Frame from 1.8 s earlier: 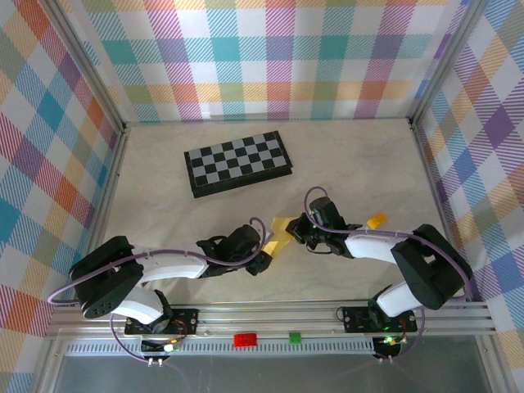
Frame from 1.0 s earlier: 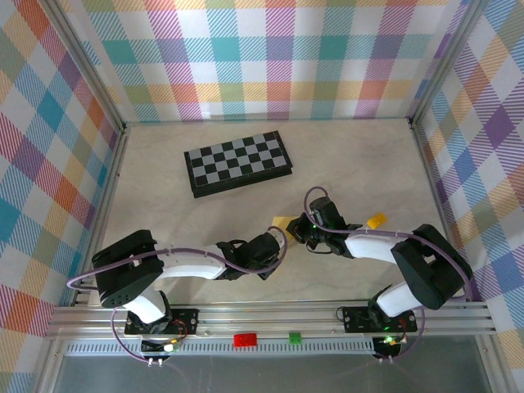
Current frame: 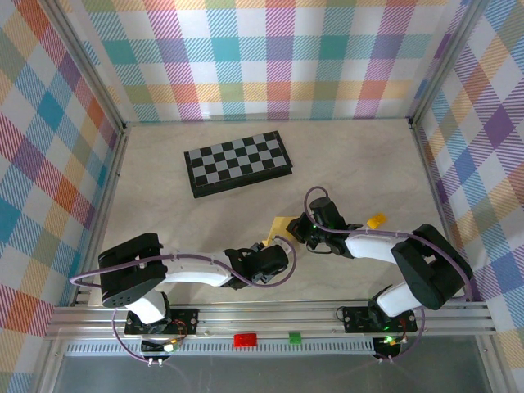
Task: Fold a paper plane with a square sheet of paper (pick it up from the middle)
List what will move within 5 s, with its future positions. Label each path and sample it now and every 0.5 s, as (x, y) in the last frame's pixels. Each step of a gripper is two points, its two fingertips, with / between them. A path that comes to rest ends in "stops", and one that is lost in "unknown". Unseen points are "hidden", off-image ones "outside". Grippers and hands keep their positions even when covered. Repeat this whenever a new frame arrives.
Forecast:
yellow folded paper: (278, 234) (278, 233) (278, 233) (281, 234) (287, 237) (289, 236) (289, 236) (286, 234) stops
robot's right gripper: (288, 229)/(288, 229) (288, 227)/(289, 228) (289, 227)/(289, 227) (297, 223)/(304, 228) (305, 223)/(315, 229) (297, 229)/(309, 238) (294, 236)/(299, 241) (293, 236)/(293, 236) stops

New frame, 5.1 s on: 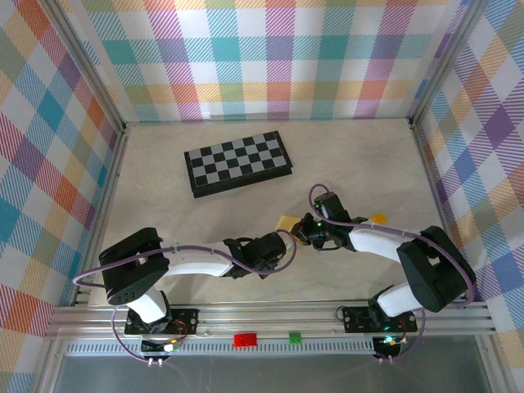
robot's left gripper: (268, 252)/(272, 257) (268, 251)/(272, 258) (270, 254)/(271, 256) (273, 255)/(273, 256) (275, 257)/(275, 258) (278, 256)/(278, 256) (280, 254)/(280, 254) (279, 253)/(279, 253) (278, 252)/(278, 252) (275, 251)/(276, 251) (274, 250)/(275, 250)
robot's right gripper: (292, 234)/(292, 235) (292, 234)/(292, 235) (292, 235)/(292, 235) (303, 227)/(309, 232) (315, 229)/(321, 234) (310, 229)/(315, 233) (296, 237)/(297, 238) (290, 237)/(290, 237) (284, 231)/(285, 231) stops

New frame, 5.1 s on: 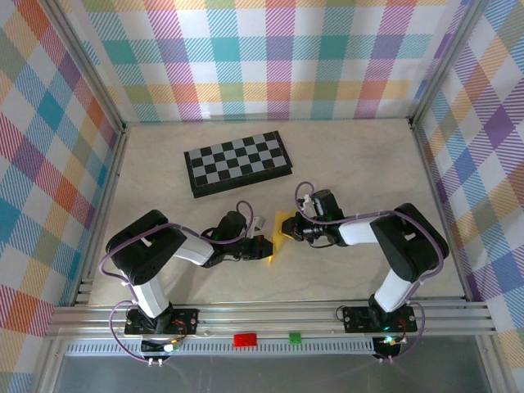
robot's left gripper: (274, 250)/(274, 250) (274, 249)/(274, 249) (274, 249)/(274, 249) (271, 251)/(272, 251) (270, 254)/(272, 254) (267, 260)/(267, 260) (262, 259)/(264, 259) (282, 242)/(282, 242) (281, 245)/(281, 245) (274, 252)/(274, 252) (282, 247)/(282, 247)

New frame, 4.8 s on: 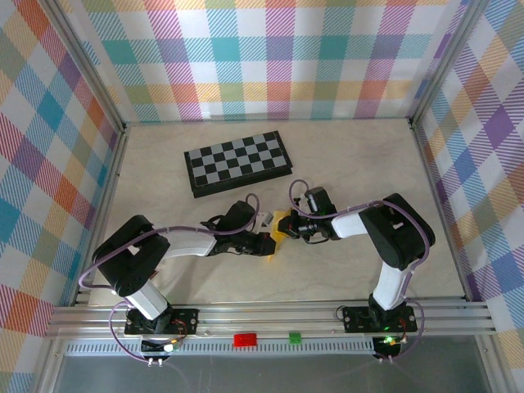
robot's left gripper: (276, 250)/(277, 250) (276, 256)/(276, 256) (269, 263)/(269, 263) (264, 259)/(264, 259) (279, 246)/(279, 246) (274, 252)/(274, 252) (271, 253)/(272, 253) (275, 247)/(275, 247) (273, 251)/(273, 251) stops
robot's right gripper: (279, 230)/(279, 230) (279, 230)/(279, 230) (279, 230)/(279, 230) (279, 230)/(279, 230) (278, 229)/(279, 230) (280, 229)/(281, 229) (280, 229)/(281, 229) (280, 229)/(281, 229) (280, 222)/(281, 222) (279, 231)/(280, 231) (289, 221)/(289, 221)

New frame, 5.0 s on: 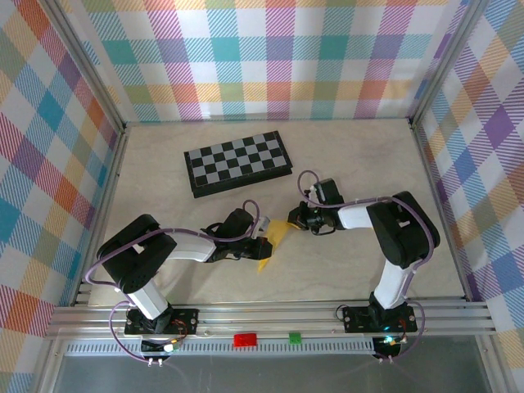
robot's left gripper: (272, 252)/(272, 252) (272, 252)/(272, 252) (272, 253)/(272, 253) (272, 253)/(272, 253) (272, 253)/(272, 253) (272, 253)/(272, 253) (272, 253)/(272, 253) (267, 257)/(267, 257) (255, 266)/(255, 266) (253, 243)/(256, 243) (256, 239)/(260, 238)
robot's right gripper: (289, 221)/(289, 221) (282, 216)/(282, 217) (280, 228)/(280, 228) (286, 220)/(287, 221) (283, 222)/(283, 222) (280, 225)/(281, 225) (277, 229)/(277, 229) (277, 234)/(278, 234) (277, 234)/(277, 234) (279, 225)/(281, 226) (288, 238)/(291, 239)

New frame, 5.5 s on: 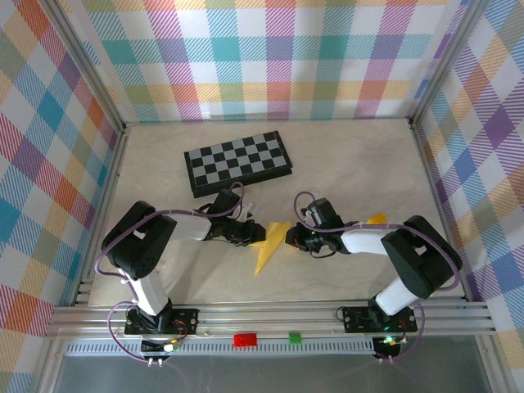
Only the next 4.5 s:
yellow folded paper: (271, 241) (272, 241) (273, 242) (273, 242) (273, 243) (268, 243) (260, 242) stops
robot's left gripper: (263, 240)/(267, 239) (267, 241)/(271, 240) (267, 239)/(270, 238) (264, 236)/(269, 236) (265, 237)/(269, 236) (263, 228)/(263, 228) (253, 231)/(254, 231) (248, 232)/(255, 233) (245, 241)/(254, 242) (250, 251)/(259, 252)
robot's right gripper: (286, 241)/(289, 242) (282, 240)/(285, 241) (282, 240)/(285, 241) (282, 240)/(285, 241) (282, 240)/(285, 241) (280, 231)/(286, 233) (272, 229)/(281, 233) (270, 240)/(272, 241) stops

